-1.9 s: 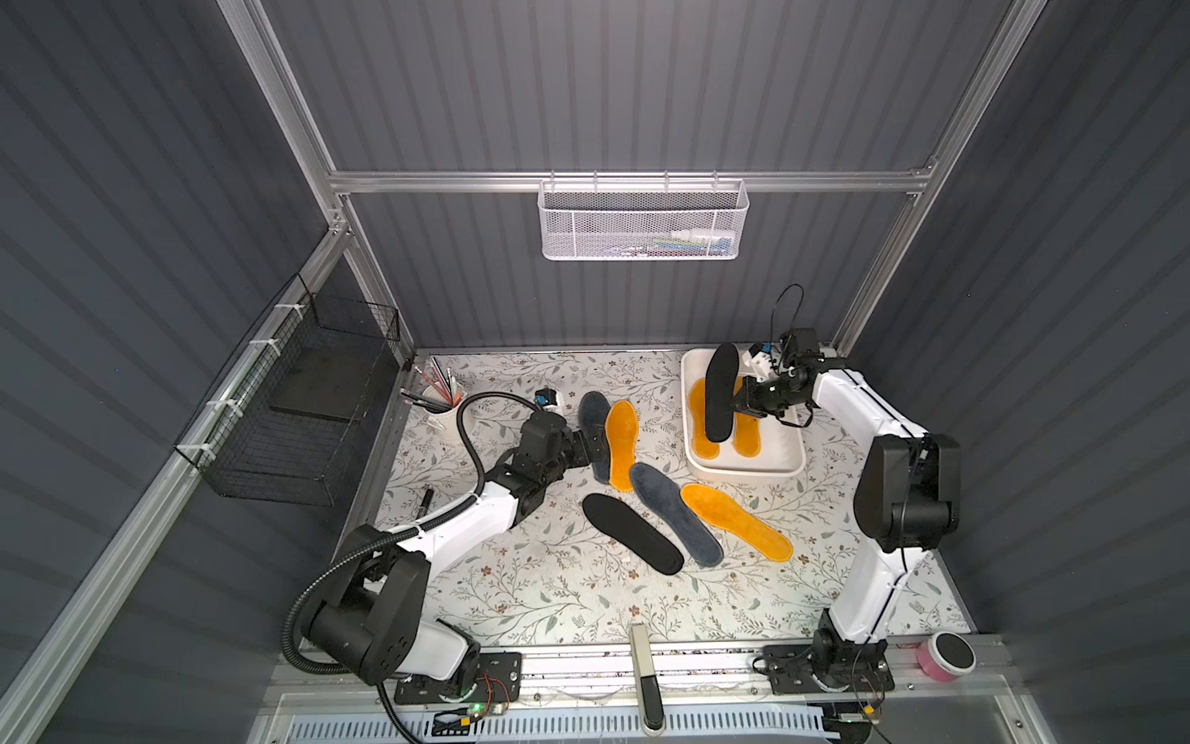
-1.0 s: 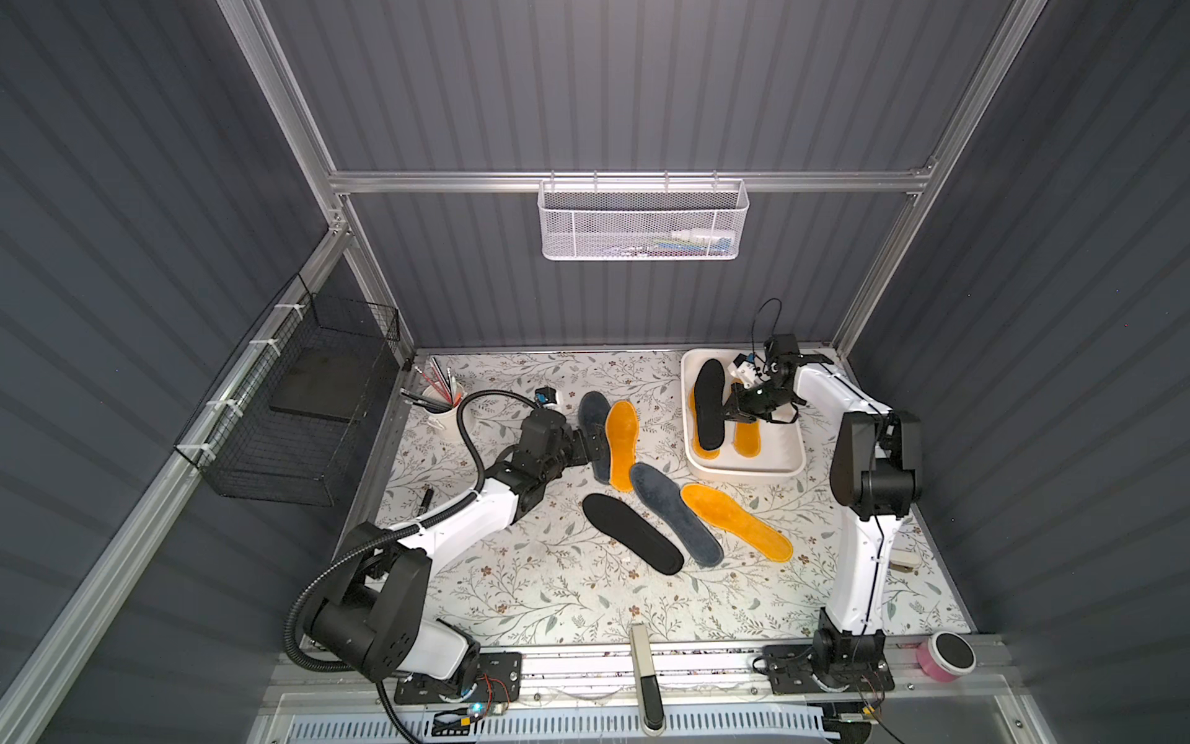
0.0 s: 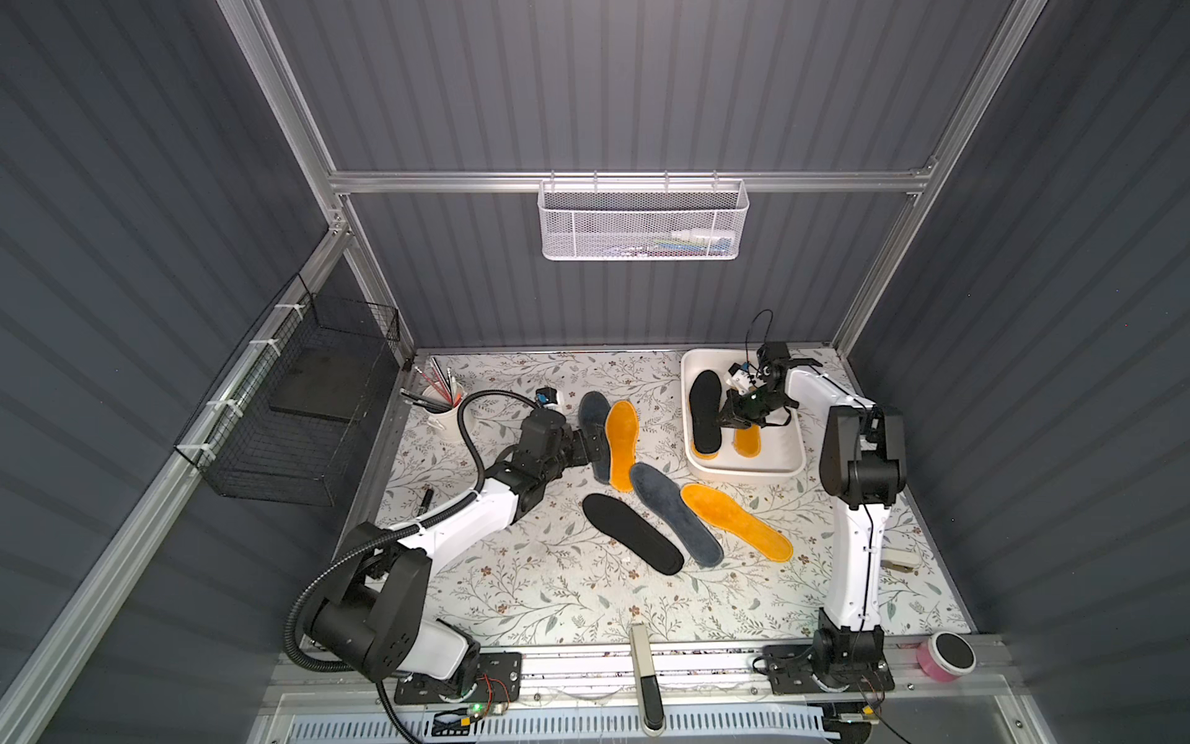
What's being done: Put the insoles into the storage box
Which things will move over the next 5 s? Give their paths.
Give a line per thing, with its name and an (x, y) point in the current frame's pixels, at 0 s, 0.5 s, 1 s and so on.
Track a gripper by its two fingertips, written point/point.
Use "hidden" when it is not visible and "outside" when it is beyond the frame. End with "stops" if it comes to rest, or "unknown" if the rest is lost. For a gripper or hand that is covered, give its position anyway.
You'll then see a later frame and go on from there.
robot's left gripper: (561, 436)/(602, 430) (562, 435)/(603, 429) (563, 435)/(604, 429) (564, 435)/(604, 429) (565, 440)/(605, 433) (557, 461)/(596, 448) (546, 461)/(585, 447) stops
robot's right gripper: (714, 424)/(715, 424) (714, 421)/(716, 422) (713, 416)/(723, 419) (718, 393)/(732, 397) (718, 400)/(732, 404) (656, 478)/(671, 473) (635, 522)/(652, 515) (634, 533)/(650, 524) (638, 536)/(645, 531) (643, 532)/(644, 531) (634, 522)/(635, 521)

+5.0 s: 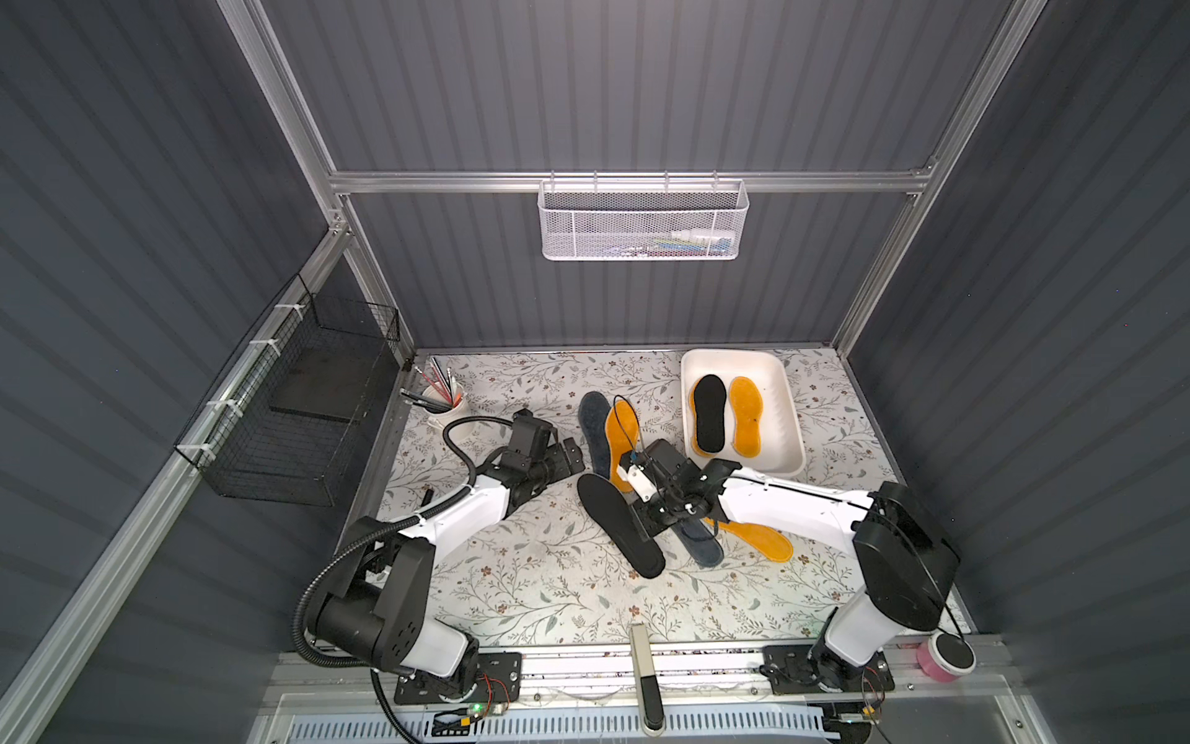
black insole: (619, 523) (656, 463) (738, 396) (751, 404) (750, 406) stops
robot's left gripper: (541, 468)/(579, 452) (535, 467)/(574, 450) (535, 467)/(575, 452) (533, 461)/(574, 449) (525, 463)/(568, 452) (524, 461)/(566, 450) (521, 461)/(564, 450) (520, 461)/(563, 450) (528, 466)/(569, 455) (553, 458)/(591, 444) (571, 448)/(608, 435)
robot's right gripper: (634, 522)/(635, 521) (673, 468)/(674, 468) (752, 405)/(753, 405) (764, 410)/(765, 411) (760, 410)/(761, 411) (758, 415)/(759, 416) (755, 419)/(756, 420) (753, 416)/(763, 420) (757, 387)/(771, 392) (719, 403)/(733, 407) (708, 442)/(721, 446)

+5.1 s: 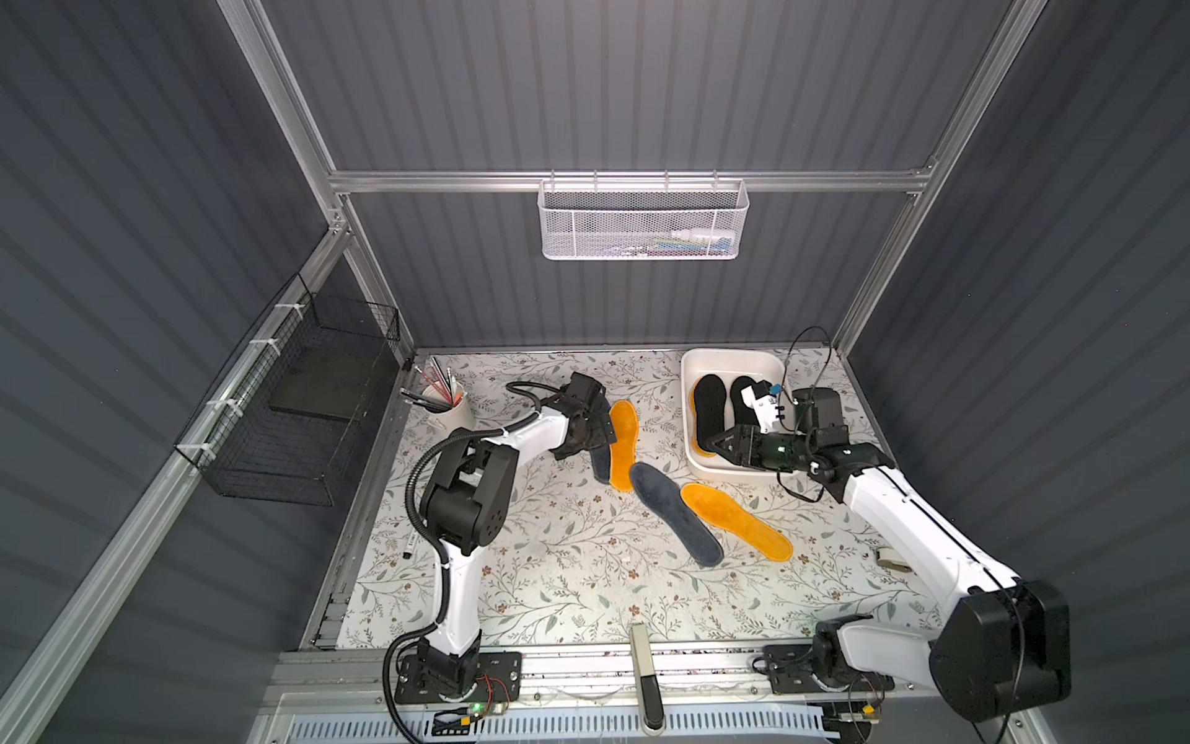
gray insole: (595, 435) (595, 435) (595, 437) (585, 437) (575, 440) (556, 447) (564, 434) (620, 410) (661, 401) (655, 398) (649, 396)
orange insole: (621, 445) (621, 445) (620, 445) (613, 446) (609, 447) (597, 454) stops
robot's left gripper: (571, 448)/(608, 436) (567, 455)/(599, 449) (576, 453)/(594, 450) (573, 453)/(583, 451) (570, 455)/(571, 455) (544, 465)/(545, 465) (546, 435)/(547, 435) (623, 418)/(624, 418) (647, 417)/(649, 417) stops
robot's right gripper: (708, 444)/(720, 447) (703, 450)/(714, 453) (701, 446)/(711, 450) (702, 446)/(712, 450) (705, 446)/(715, 451) (706, 446)/(717, 451) (705, 440)/(716, 445) (691, 426)/(700, 432) (668, 411)/(676, 416) (662, 403)/(669, 409) (657, 397)/(662, 401)

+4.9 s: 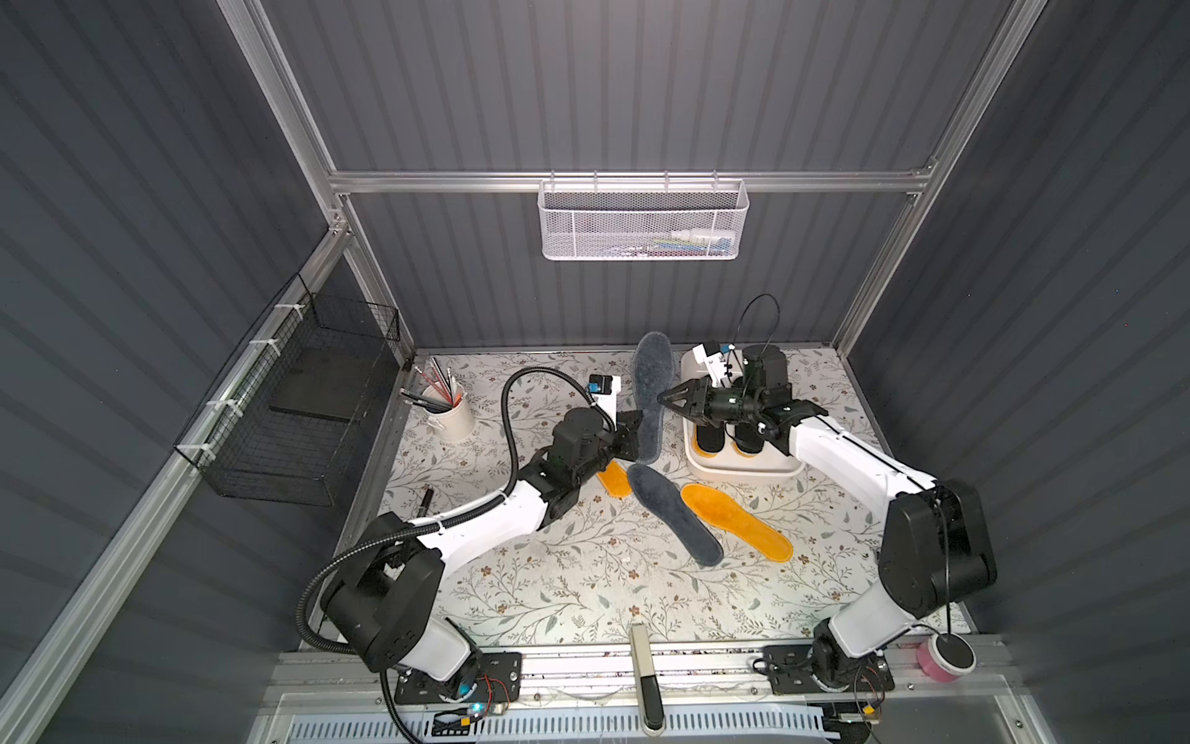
gray insole: (649, 396) (648, 398) (674, 398) (720, 398) (766, 398) (747, 399) (728, 401) (712, 402) stops
robot's left gripper: (641, 414)/(642, 414) (638, 415)/(640, 415) (617, 416)/(645, 420) (588, 422)/(634, 426) (583, 427)/(630, 432) (576, 427)/(624, 432) (572, 428)/(619, 434) stops
robot's right gripper: (658, 398)/(664, 403) (652, 393)/(654, 395) (660, 398)/(661, 398) (731, 388)/(732, 389) (770, 394)/(770, 395) (753, 397)/(754, 398) (723, 393)/(724, 394) (714, 395)/(715, 396) stops

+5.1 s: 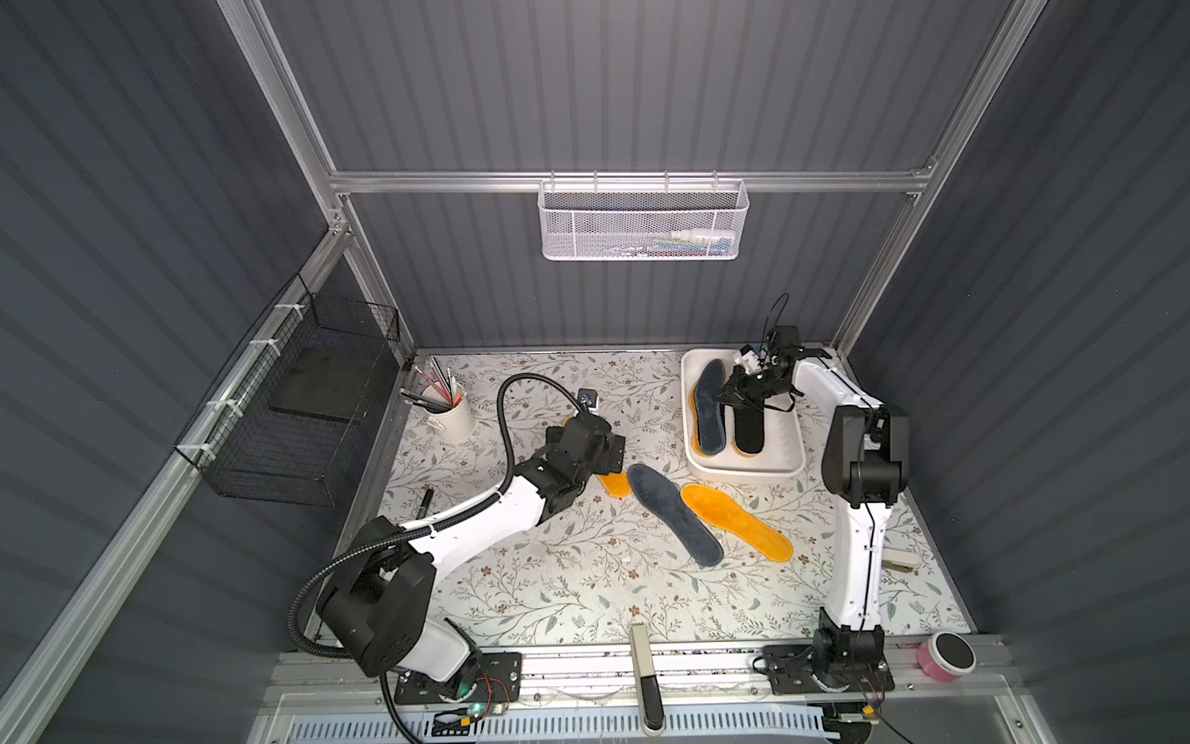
gray insole: (675, 513) (675, 513) (675, 513) (675, 513) (675, 513) (675, 513) (675, 513) (675, 513) (668, 514) (650, 517) (640, 521)
robot's right gripper: (712, 399)/(712, 400) (711, 408)/(713, 409) (709, 406)/(717, 413) (705, 405)/(718, 414) (707, 402)/(723, 411) (709, 400)/(726, 408) (706, 398)/(724, 403) (669, 487)/(689, 485) (652, 515)/(674, 511) (614, 520)/(634, 516) (633, 501)/(655, 496)

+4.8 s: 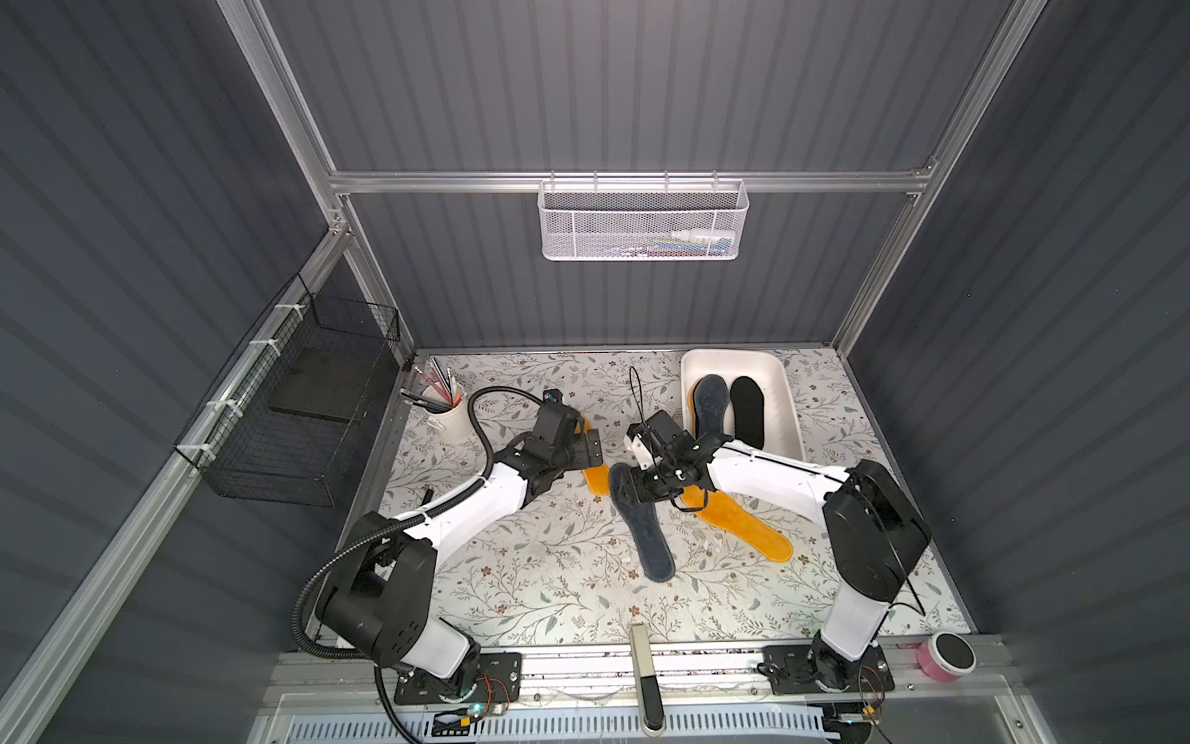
gray insole: (640, 521) (640, 521) (640, 520) (642, 519) (651, 497) (698, 437) (756, 398) (756, 404) (751, 406) stops
robot's right gripper: (620, 497)/(642, 492) (640, 511)/(661, 506) (639, 517)/(651, 514) (643, 513)/(645, 513) (651, 494)/(652, 493) (712, 418)/(713, 418) (773, 396)/(774, 396) (763, 399)/(764, 400) (760, 408)/(761, 408) (760, 402)/(761, 403) (757, 413)/(759, 413)

